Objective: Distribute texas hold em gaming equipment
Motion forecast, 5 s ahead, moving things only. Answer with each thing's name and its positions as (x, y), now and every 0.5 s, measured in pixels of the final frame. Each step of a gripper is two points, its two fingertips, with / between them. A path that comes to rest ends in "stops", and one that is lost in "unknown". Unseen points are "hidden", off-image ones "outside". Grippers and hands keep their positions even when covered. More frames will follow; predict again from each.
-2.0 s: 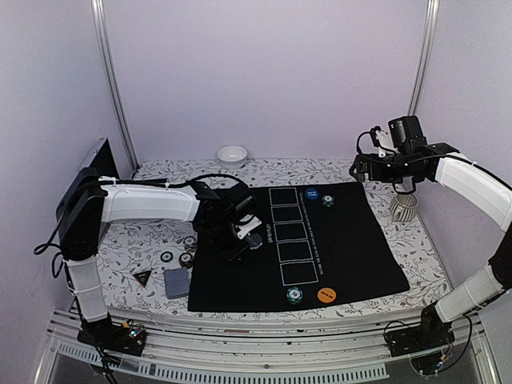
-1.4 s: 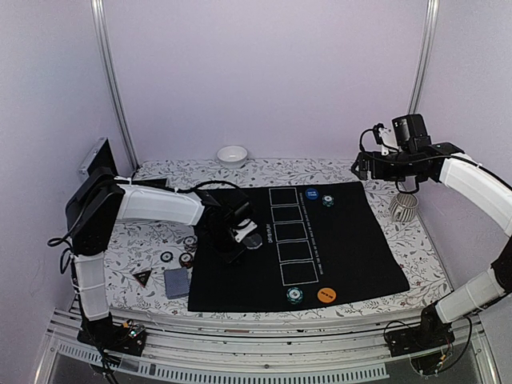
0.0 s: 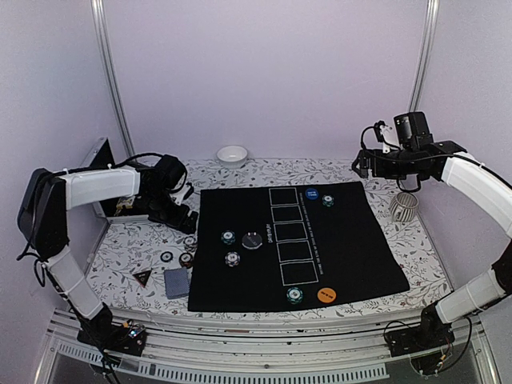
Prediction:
white and blue poker chip stack: (190, 242) hidden hidden hidden hidden hidden (256, 272) (268, 286) (270, 292) stops
left gripper: (189, 234)/(196, 226) (189, 241)/(197, 235) (187, 245)/(197, 241) (187, 241)/(197, 238) (201, 239)/(209, 235) (226, 255)/(238, 250) (248, 275)/(264, 269) (260, 289)/(276, 284) (258, 288)/(274, 283) (238, 254)/(252, 247) (217, 220)/(230, 211)
right gripper: (352, 166)/(361, 178) (351, 168)/(360, 179) (349, 170)/(359, 180) (348, 172)/(358, 181) (345, 172)/(357, 181) (339, 172)/(354, 181) stops

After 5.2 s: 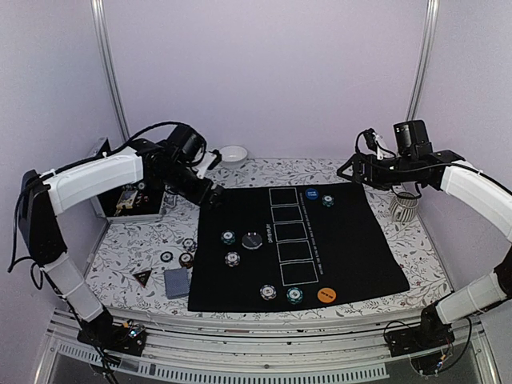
white and blue poker chip: (189, 243) hidden hidden hidden hidden hidden hidden hidden hidden hidden (247, 210)
left gripper: (210, 208)/(222, 198) (194, 231)/(209, 225) (184, 246)/(199, 242) (184, 246)/(195, 243) (182, 243)/(193, 241) (200, 239)/(212, 233) (227, 234)/(242, 225) (229, 234)/(245, 225) (229, 235)/(245, 226) (228, 239)/(244, 228) (234, 244)/(236, 220)
right gripper: (337, 173)/(353, 182) (337, 173)/(353, 182) (337, 174)/(353, 183) (337, 174)/(353, 183) (337, 174)/(353, 183) (324, 178)/(338, 189) (288, 197)/(299, 208) (247, 216)/(254, 224) (238, 219)/(244, 227) (238, 219)/(244, 227) (244, 212)/(248, 219)

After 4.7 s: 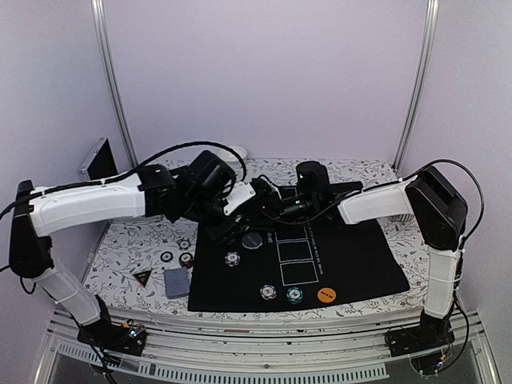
white and blue poker chip: hidden (247, 210) (248, 210) (250, 211) (288, 206) (299, 201) (265, 204) (259, 206) stops
left gripper: (226, 242)/(244, 230) (241, 246)/(228, 210) (247, 235)/(236, 205) (253, 223)/(245, 200) (250, 220)/(236, 189) (253, 223)/(235, 190) (265, 229)/(252, 198) (263, 221)/(252, 198) (262, 219)/(252, 198) (262, 217)/(255, 201) (262, 216)/(258, 202)
right gripper: (239, 218)/(245, 226) (248, 206)/(251, 213) (249, 207)/(252, 214) (250, 207)/(253, 214) (288, 202)/(290, 209) (299, 198)/(301, 204) (266, 200)/(268, 207) (260, 202)/(263, 208) (259, 202)/(262, 208) (256, 199)/(262, 206) (256, 198)/(264, 206)

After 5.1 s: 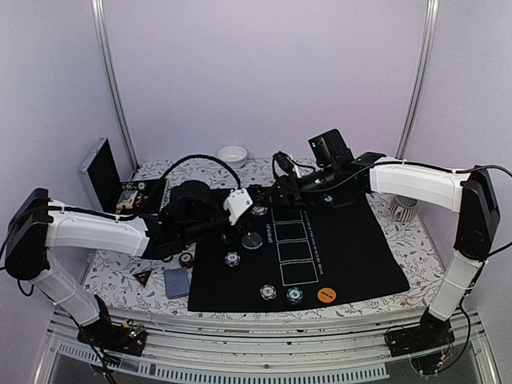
white and blue poker chip: (259, 209) (262, 210) hidden hidden hidden hidden hidden hidden (282, 216) (289, 214) (294, 223)
white and blue poker chip: hidden hidden hidden hidden hidden hidden hidden hidden (272, 217) (279, 215) (284, 222)
left gripper: (262, 216)/(259, 202) (269, 215)/(267, 201) (276, 211)/(276, 198) (276, 211)/(276, 199) (277, 211)/(277, 199) (273, 213)/(272, 201) (268, 214)/(266, 202) (273, 218)/(273, 204) (279, 221)/(281, 207) (284, 219)/(286, 206) (287, 228)/(292, 215)
right gripper: (257, 198)/(264, 206) (261, 198)/(268, 207) (265, 198)/(271, 208) (265, 199)/(271, 209) (266, 200)/(272, 209) (263, 200)/(271, 208) (261, 200)/(269, 208) (268, 202)/(276, 210) (277, 204)/(284, 212) (284, 203)/(291, 211) (290, 211)/(297, 219)

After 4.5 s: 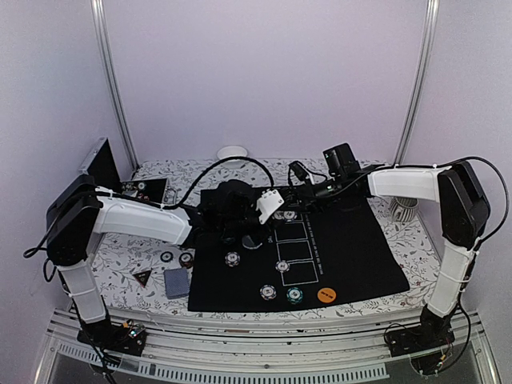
white and blue poker chip: (290, 214) (294, 224) (299, 234) (309, 238) stops
white and blue poker chip: (279, 214) (285, 223) (290, 231) (291, 236) (290, 239) (290, 239) (290, 239) hidden hidden hidden hidden
left gripper: (284, 219)/(286, 206) (287, 228)/(292, 216) (290, 238)/(298, 226) (287, 246)/(298, 232) (283, 245)/(292, 228) (266, 192)/(257, 154) (219, 173)/(203, 124) (208, 184)/(196, 139) (202, 188)/(191, 145) stops
right gripper: (285, 203)/(292, 210) (290, 212)/(298, 220) (296, 221)/(304, 229) (305, 221)/(312, 230) (314, 215)/(321, 224) (303, 209)/(310, 217) (268, 243)/(282, 249) (273, 259)/(287, 256) (276, 267)/(290, 259) (278, 266)/(292, 258) (280, 253)/(297, 248)

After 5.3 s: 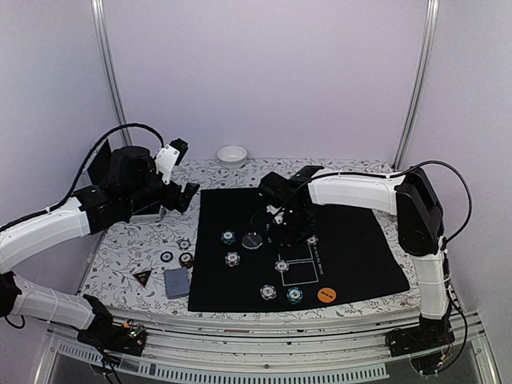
white and blue poker chip: (312, 239) (312, 239) (314, 237) (317, 235) (320, 232) (322, 231) hidden hidden (326, 218) stops
white and blue poker chip: (282, 266) (282, 266) (289, 262) (299, 257) (309, 252) (314, 250) hidden hidden (316, 224) stops
right gripper: (280, 248)/(298, 244) (276, 264)/(291, 257) (284, 257)/(299, 250) (298, 241)/(314, 236) (312, 226)/(328, 222) (315, 232)/(331, 228) (310, 249)/(326, 244) (318, 233)/(333, 228) (319, 220)/(334, 215) (302, 230)/(318, 225) (286, 241)/(302, 235)

